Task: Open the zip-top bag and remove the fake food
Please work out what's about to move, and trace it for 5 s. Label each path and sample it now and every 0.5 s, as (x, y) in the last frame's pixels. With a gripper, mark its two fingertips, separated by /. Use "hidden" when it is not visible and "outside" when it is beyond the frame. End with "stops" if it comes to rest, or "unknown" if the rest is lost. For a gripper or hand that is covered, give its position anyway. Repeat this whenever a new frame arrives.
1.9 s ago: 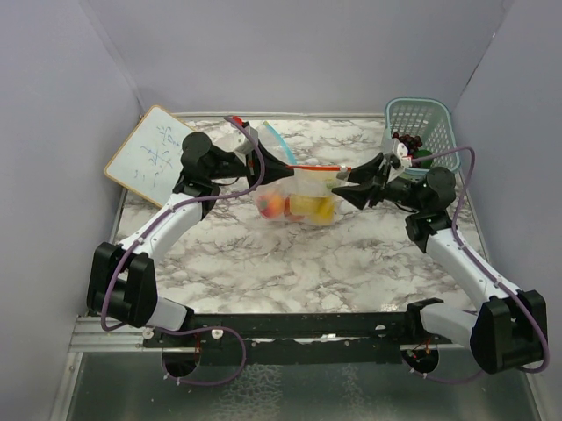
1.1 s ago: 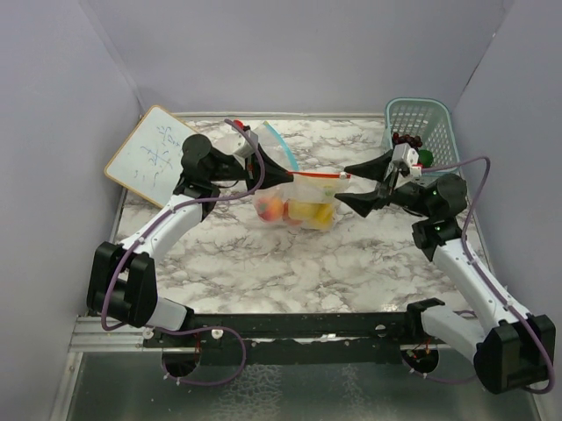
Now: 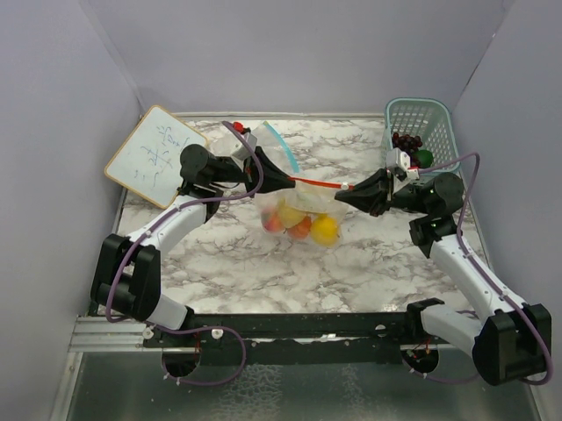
clear bag with red zipper: (302, 210) (316, 219) (328, 226) (328, 227) (328, 227) (325, 228) (322, 230) (314, 224) (320, 222) (326, 219) (327, 224)
round bright yellow fruit: (325, 230) (343, 237) (359, 243) (359, 243) (360, 243) (359, 239) (358, 236) (352, 234) (357, 233) (363, 231) (361, 239)
fake banana: (306, 213) (317, 221) (328, 228) (328, 228) (328, 228) (323, 231) (319, 233) (307, 229) (311, 224) (317, 219) (316, 224)
fake peach: (273, 221) (294, 236) (313, 249) (313, 249) (313, 248) (314, 249) (314, 250) (308, 248) (314, 241) (322, 235) (316, 246)
orange-red fake fruit: (299, 227) (318, 237) (335, 246) (335, 245) (335, 245) (335, 244) (335, 242) (328, 240) (333, 237) (339, 233) (336, 244)
pale yellow fake fruit: (292, 214) (304, 227) (315, 239) (315, 239) (314, 238) (311, 237) (306, 236) (295, 234) (299, 230) (303, 225) (299, 232)
robot's left gripper: (295, 182)/(295, 183) (305, 163)/(301, 191) (342, 185)/(336, 209) (346, 186)/(344, 197) (344, 192)/(344, 195) (337, 192)/(336, 194) (329, 195)/(329, 198) (332, 189)/(332, 192) (336, 194)/(335, 196) (336, 193)/(335, 195) (327, 184)/(325, 192)
robot's right gripper: (336, 195)/(336, 193) (335, 200)/(335, 198) (335, 200)/(335, 198) (335, 200)/(335, 198) (335, 201)/(335, 199) (338, 199)/(338, 197) (338, 198)/(340, 191) (336, 212)/(339, 184) (332, 208)/(334, 182) (327, 193)/(327, 192) (329, 191)/(329, 189)

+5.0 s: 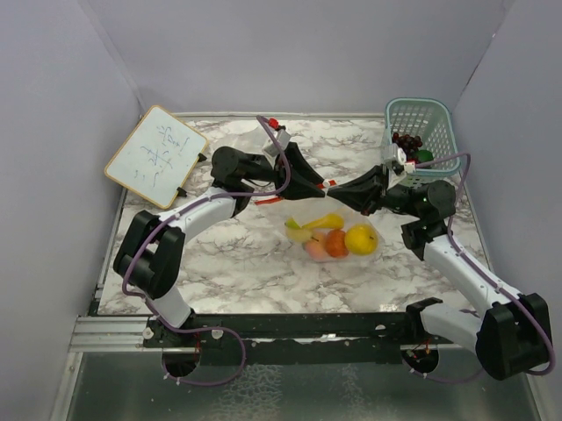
clear bag with red zipper: (327, 224) (327, 223) (327, 221) (327, 218) (327, 219) (327, 220) (323, 219) (321, 218) (318, 220) stops
round bright yellow fruit: (361, 239) (361, 238) (361, 237) (362, 233) (363, 235) (364, 239) (361, 235) (359, 232) (358, 226) (356, 220) (357, 220)
fake banana: (316, 224) (317, 223) (317, 221) (318, 218) (319, 219) (321, 223) (317, 221) (314, 220) (311, 219) (307, 217) (306, 216)
orange-red fake fruit: (336, 244) (337, 242) (337, 240) (338, 236) (340, 239) (342, 243) (338, 241) (336, 238) (336, 235) stops
robot's left gripper: (327, 184)/(325, 192) (329, 179)/(326, 189) (329, 180)/(328, 185) (330, 177)/(327, 184) (327, 179)/(327, 180) (323, 176)/(322, 177) (321, 176)/(321, 176) (322, 177)/(322, 177) (315, 180)/(315, 181) (309, 190)/(309, 190) (310, 183)/(310, 183)
robot's right gripper: (329, 191)/(329, 189) (328, 190)/(328, 189) (328, 190)/(328, 189) (328, 191)/(328, 189) (327, 191)/(327, 189) (327, 192)/(327, 189) (328, 191)/(331, 178) (326, 177)/(327, 175) (328, 169)/(329, 167) (327, 156)/(332, 146) (319, 177)/(323, 159)

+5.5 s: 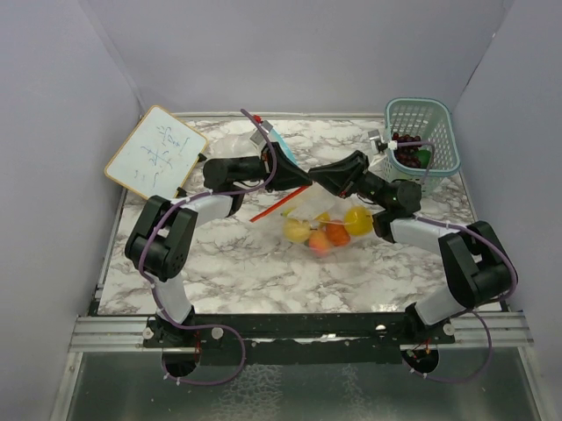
clear bag with red zipper: (316, 220) (329, 213) (341, 206) (354, 198) (361, 193) (366, 197) (369, 201) (367, 208) (369, 209) (367, 211) (366, 213)
round bright yellow fruit: (358, 221) (368, 214) (378, 208) (388, 201) (395, 190) (402, 199) (407, 207) stops
fake banana: (307, 216) (319, 211) (331, 207) (342, 203) (347, 197) (350, 198) (353, 200) (352, 210) (353, 211) (353, 214) (353, 217)
fake peach: (320, 243) (330, 239) (340, 235) (350, 231) (360, 217) (364, 212) (367, 211) (367, 220) (367, 221) (368, 224) (368, 227)
orange-red fake fruit: (337, 233) (347, 227) (357, 222) (367, 216) (374, 202) (380, 206) (384, 210) (384, 215) (384, 216) stops
pale yellow fake fruit: (296, 231) (309, 227) (322, 223) (335, 218) (342, 210) (345, 205) (347, 203) (346, 215) (344, 218) (345, 223) (345, 226)
robot's left gripper: (312, 179)/(312, 179) (312, 179)/(312, 179) (304, 196)/(304, 197) (298, 211)/(298, 212) (302, 203)/(301, 209) (311, 180)/(311, 185) (328, 171)/(329, 177) (333, 175)/(335, 181) (333, 188)/(334, 195) (335, 191)/(337, 198) (338, 192)/(340, 199)
robot's right gripper: (310, 171)/(310, 169) (315, 168)/(315, 167) (349, 144)/(349, 143) (369, 140)/(370, 139) (371, 142)/(371, 141) (363, 164)/(363, 163) (362, 167)/(362, 167) (364, 177)/(364, 177) (362, 175)/(362, 174) (363, 173)/(363, 172) (363, 180)/(363, 179)

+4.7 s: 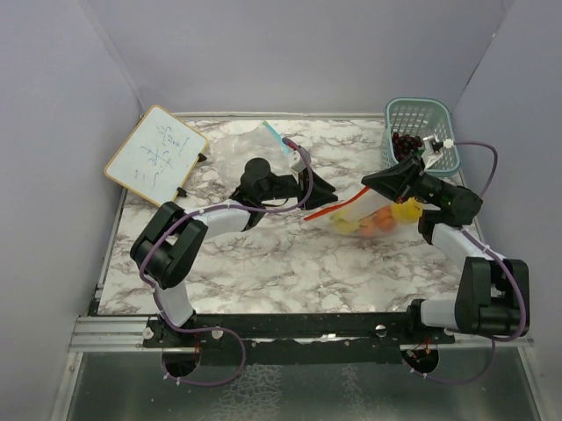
clear bag with red zipper: (366, 212) (365, 214) (366, 216) (366, 218) (363, 224) (357, 277) (356, 287) (357, 290) (357, 292) (359, 293) (347, 281)
round bright yellow fruit: (407, 209) (406, 208) (405, 206) (405, 204) (403, 207) (396, 275) (396, 288) (397, 290) (398, 292) (398, 292) (382, 285)
fake banana: (353, 216) (353, 218) (355, 221) (356, 223) (356, 227) (349, 272) (347, 281) (346, 284) (345, 287) (345, 286) (334, 276)
fake peach: (368, 226) (369, 228) (370, 228) (370, 229) (369, 233) (367, 241) (368, 245) (368, 249) (369, 252) (369, 254) (357, 249)
orange-red fake fruit: (385, 219) (385, 220) (384, 219) (383, 219) (383, 223) (384, 255) (384, 263) (385, 266) (385, 268) (385, 269) (373, 261)
pale yellow fake fruit: (345, 225) (345, 227) (347, 230) (347, 232) (348, 235) (344, 256) (344, 261) (345, 264) (346, 266) (347, 266) (337, 257)
robot's left gripper: (336, 189)/(338, 197) (340, 194)/(342, 202) (350, 200)/(352, 210) (356, 208)/(356, 209) (342, 189)/(342, 189) (336, 200)/(339, 206) (328, 206)/(333, 212) (272, 189)/(279, 189) (251, 184)/(269, 181) (248, 184)/(266, 180) (249, 190)/(267, 187)
robot's right gripper: (363, 179)/(363, 178) (362, 179)/(362, 179) (362, 180)/(362, 179) (363, 179)/(363, 174) (367, 175)/(373, 164) (365, 182)/(373, 171) (349, 204)/(366, 199) (317, 249)/(336, 235) (294, 261)/(312, 243) (300, 261)/(310, 250) (301, 247)/(302, 245)

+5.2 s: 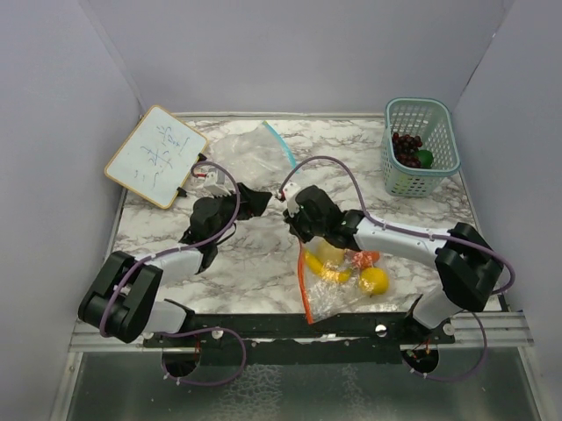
clear bag with red zipper: (341, 275) (330, 252) (327, 243) (328, 241) (328, 241) (328, 241) (328, 241) (328, 241) (329, 241) (330, 243) (313, 239)
round bright yellow fruit: (373, 281) (357, 267) (350, 256) (349, 254) (349, 254) (349, 254) (349, 254) (349, 254) (350, 254) (350, 255) (328, 256)
fake banana: (328, 271) (321, 256) (319, 248) (320, 246) (320, 246) (320, 246) (320, 246) (321, 247) (323, 248) (324, 250) (302, 241)
fake peach: (350, 246) (341, 227) (333, 218) (333, 217) (333, 217) (333, 217) (333, 217) (333, 217) (333, 217) (335, 219) (327, 218)
orange-red fake fruit: (366, 257) (353, 241) (345, 232) (344, 231) (344, 231) (344, 231) (344, 231) (344, 231) (345, 231) (346, 232) (333, 234)
pale yellow fake fruit: (331, 253) (328, 240) (323, 230) (323, 228) (323, 228) (324, 228) (324, 228) (324, 228) (323, 229) (325, 231) (312, 227)
robot's left gripper: (254, 195)/(271, 193) (276, 224)/(291, 225) (270, 230)/(286, 233) (277, 229)/(292, 233) (283, 225)/(297, 230) (285, 228)/(300, 233) (284, 226)/(301, 232) (290, 228)/(306, 235) (300, 224)/(312, 229) (307, 219)/(308, 219) (293, 211)/(293, 211)
robot's right gripper: (292, 230)/(293, 228) (295, 199)/(297, 197) (300, 183)/(301, 181) (300, 185)/(302, 184) (300, 186)/(301, 184) (300, 185)/(302, 184) (300, 185)/(302, 183) (300, 185)/(302, 184) (301, 188)/(302, 187) stops

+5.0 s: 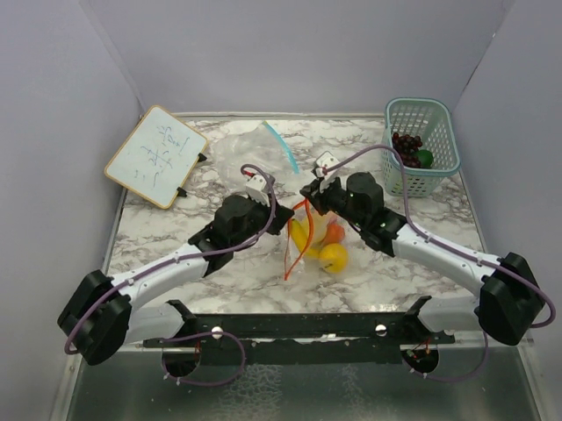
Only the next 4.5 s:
clear bag with red zipper: (315, 240) (272, 219) (278, 222) (283, 225) (281, 229) (280, 232) (280, 226) (278, 218) (285, 216) (289, 215)
round bright yellow fruit: (333, 258) (257, 233) (256, 238) (256, 243) (259, 242) (262, 241) (261, 236) (260, 228) (263, 223) (264, 219)
fake banana: (304, 242) (279, 224) (277, 230) (276, 235) (277, 234) (278, 233) (279, 227) (277, 219) (284, 218) (289, 217)
fake peach: (327, 218) hidden hidden (275, 220) hidden hidden hidden hidden hidden (298, 182)
pale yellow fake fruit: (314, 228) (274, 206) hidden hidden hidden hidden hidden hidden hidden hidden
robot's left gripper: (292, 211)/(293, 211) (271, 186)/(271, 186) (292, 194)/(293, 194) (308, 196)/(309, 197) (315, 200)/(315, 200) (313, 201)/(313, 201) (312, 200)/(312, 200) (310, 198)/(310, 199) (312, 199)/(312, 199) (315, 198)/(316, 198)
robot's right gripper: (301, 190)/(303, 188) (273, 183)/(275, 181) (297, 195)/(313, 182) (304, 220)/(306, 218) (305, 238)/(307, 237) (291, 242)/(300, 233) (287, 225)/(307, 211) (284, 223)/(306, 211) (290, 218)/(300, 212) (297, 219)/(309, 211)

